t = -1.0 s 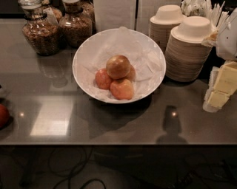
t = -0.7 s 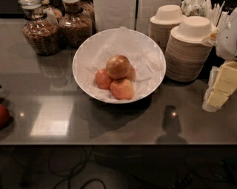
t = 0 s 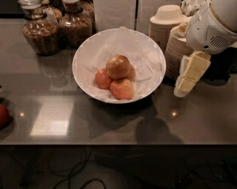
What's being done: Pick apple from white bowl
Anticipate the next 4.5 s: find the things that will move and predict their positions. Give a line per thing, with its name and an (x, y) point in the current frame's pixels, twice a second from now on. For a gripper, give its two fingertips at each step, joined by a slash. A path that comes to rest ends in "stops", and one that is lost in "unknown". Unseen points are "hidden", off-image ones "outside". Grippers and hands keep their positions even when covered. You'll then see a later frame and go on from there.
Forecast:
red-yellow apple: (118, 67) (118, 67) (118, 67) (118, 67) (118, 67) (118, 67) (118, 66) (118, 66) (120, 66) (122, 56)
robot gripper: (178, 94)/(172, 34) (172, 92)/(168, 33) (156, 86)/(154, 31) (142, 84)/(140, 34) (132, 87)/(129, 41) (127, 89)/(122, 45) (121, 85)/(117, 51) (117, 80)/(115, 56) (118, 79)/(116, 56) (121, 71)/(118, 44)

